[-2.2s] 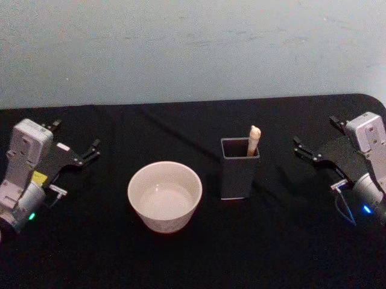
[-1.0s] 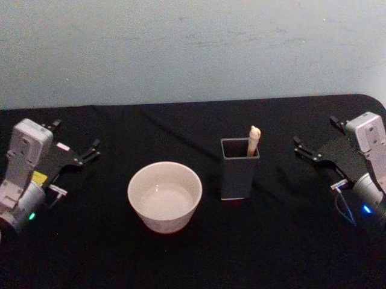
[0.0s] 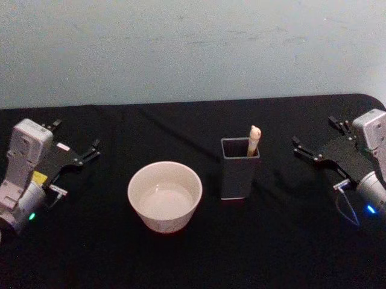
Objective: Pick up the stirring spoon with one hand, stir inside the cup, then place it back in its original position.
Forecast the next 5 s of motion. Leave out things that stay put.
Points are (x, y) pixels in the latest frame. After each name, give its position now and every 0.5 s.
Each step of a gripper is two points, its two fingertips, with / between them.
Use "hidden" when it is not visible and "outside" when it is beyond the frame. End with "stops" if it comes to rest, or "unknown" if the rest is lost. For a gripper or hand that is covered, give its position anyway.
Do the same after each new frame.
metal spoon with cream handle: (249, 157) (249, 157) (249, 157) (249, 157) (249, 157) (249, 157) (249, 157) (246, 154) (249, 114) (233, 100) (196, 125)
robot's right gripper: (297, 140)/(331, 121) (278, 157)/(307, 135) (250, 153)/(278, 132) (237, 141)/(265, 122) (235, 140)/(264, 121) (239, 137)/(259, 123) (246, 133)/(254, 128) (244, 127)/(250, 123) (251, 85)/(258, 80) (243, 57)/(250, 52) (192, 96)/(199, 89)

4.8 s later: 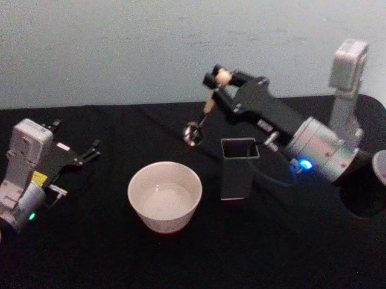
metal spoon with cream handle: (207, 109) (179, 148) (166, 167) (171, 167) (179, 165) (183, 186) (165, 182) (172, 169) (177, 168) (185, 174) (178, 194)
robot's right gripper: (209, 78)/(216, 72) (175, 122)/(180, 115) (159, 146)/(164, 138) (159, 148)/(164, 141) (171, 144)/(176, 136) (175, 165)/(180, 157) (156, 162)/(161, 154) (164, 148)/(169, 140) (168, 146)/(173, 139) (181, 151)/(186, 144) (174, 177)/(179, 168)

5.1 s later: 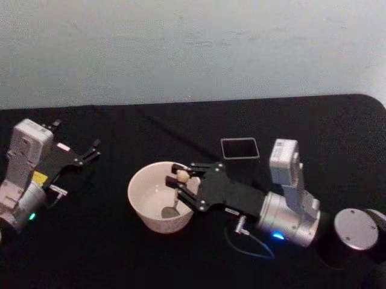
metal spoon with cream handle: (176, 197) (168, 183) (175, 170) (182, 169) (179, 180) (168, 186) (172, 168) (179, 167) (174, 169) (169, 171) (172, 164)
robot's right gripper: (169, 178)/(174, 169) (156, 159)/(162, 152) (167, 150)/(172, 143) (175, 148)/(181, 140) (178, 165)/(183, 157) (157, 167)/(163, 159) (165, 146)/(170, 139) (176, 144)/(181, 137) (178, 166)/(183, 158) (157, 162)/(162, 155) (164, 145)/(170, 138)

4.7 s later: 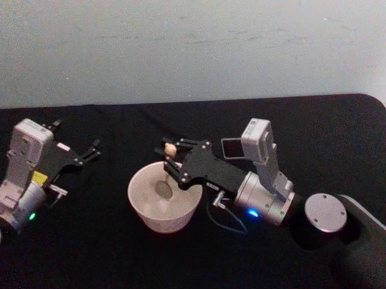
metal spoon with cream handle: (167, 172) (175, 159) (182, 146) (195, 127) (227, 107) (244, 110) (247, 117) (247, 128) (243, 138) (241, 146) (242, 151)
robot's right gripper: (158, 151)/(164, 144) (165, 144)/(170, 137) (169, 139)/(174, 132) (190, 102)/(196, 95) (235, 73)/(242, 66) (246, 84)/(253, 77) (247, 88)/(254, 82) (246, 99)/(253, 94) (241, 110)/(247, 106) (239, 118)/(245, 114) (238, 123)/(244, 120)

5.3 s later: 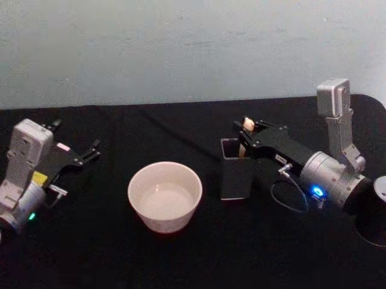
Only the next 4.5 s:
robot's right gripper: (238, 125)/(245, 122) (238, 125)/(245, 121) (231, 127)/(249, 117) (226, 130)/(255, 115) (243, 93)/(275, 79) (271, 104)/(306, 92) (264, 135)/(297, 123) stops

